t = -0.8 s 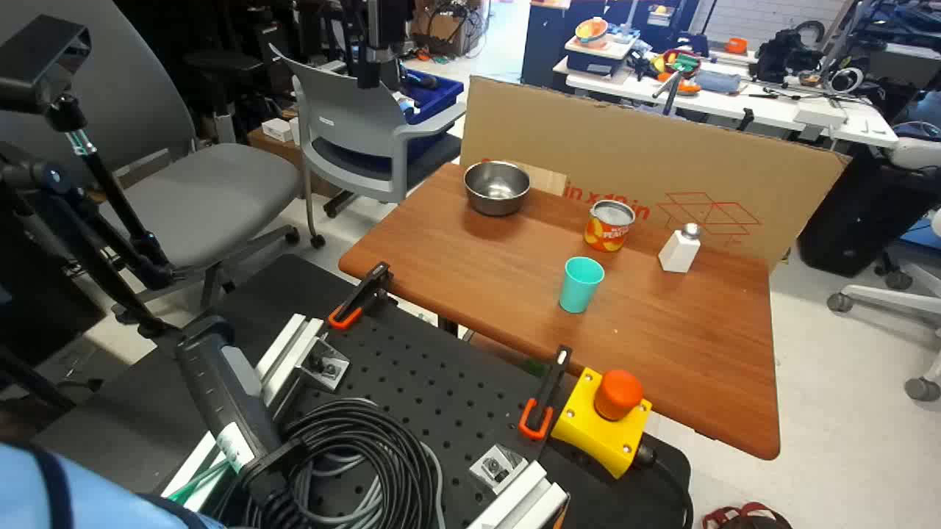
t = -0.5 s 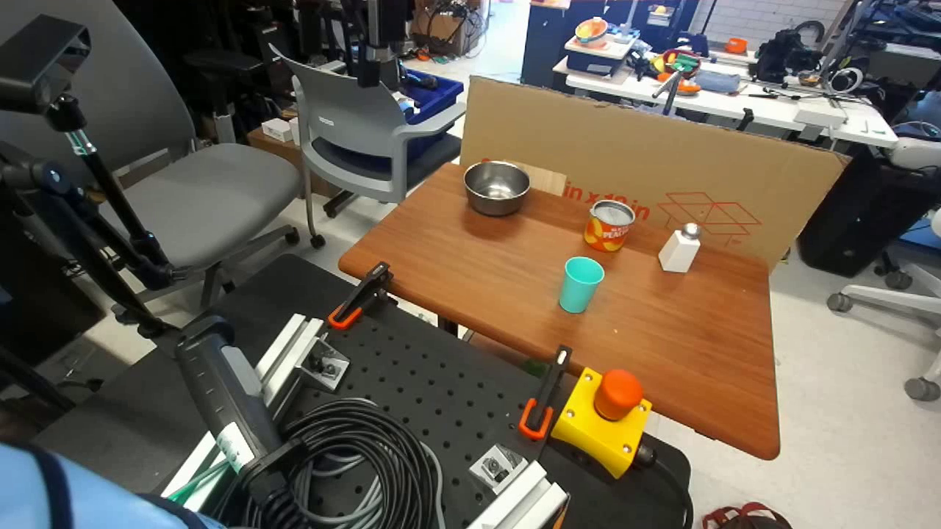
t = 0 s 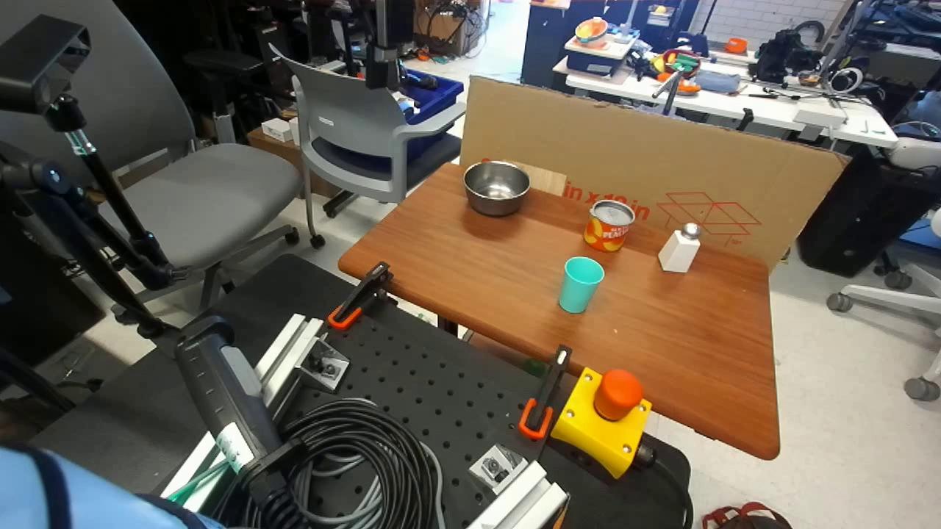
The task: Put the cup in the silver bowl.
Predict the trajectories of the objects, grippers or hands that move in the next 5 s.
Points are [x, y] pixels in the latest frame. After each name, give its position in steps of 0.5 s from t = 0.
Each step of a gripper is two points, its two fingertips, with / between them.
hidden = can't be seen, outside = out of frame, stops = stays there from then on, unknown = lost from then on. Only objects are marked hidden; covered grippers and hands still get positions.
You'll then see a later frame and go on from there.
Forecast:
teal plastic cup: [581, 285] [581, 285] [581, 285] [581, 285] [581, 285] [581, 285] [581, 285] [579, 287] [573, 262] [533, 166] [506, 109]
gripper: [377, 85]/[324, 56] [508, 122]/[455, 91] [586, 196]/[535, 161] [622, 263]/[568, 225] [654, 289]/[599, 250] [643, 303]/[587, 266] [636, 306]/[581, 270] [609, 322]/[577, 302] [585, 294]/[583, 293] [545, 177]/[544, 176] [510, 112]/[508, 111]

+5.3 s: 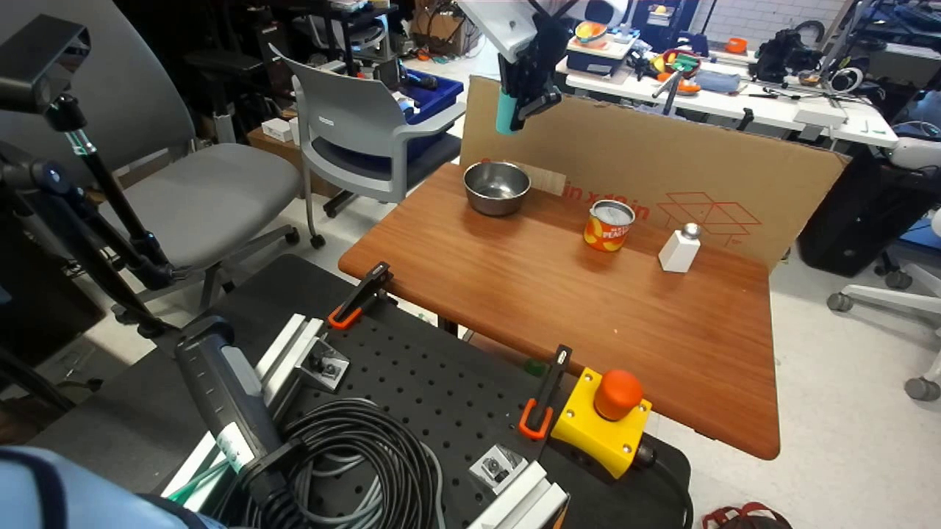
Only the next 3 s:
teal plastic cup: [509, 112] [503, 150] [501, 166] [497, 173] stops
gripper: [515, 130]/[514, 128] [510, 167]/[509, 166] [508, 181]/[507, 180] [504, 188]/[503, 186] [506, 190]/[501, 186] [512, 192]/[491, 174] [499, 153]/[467, 129]

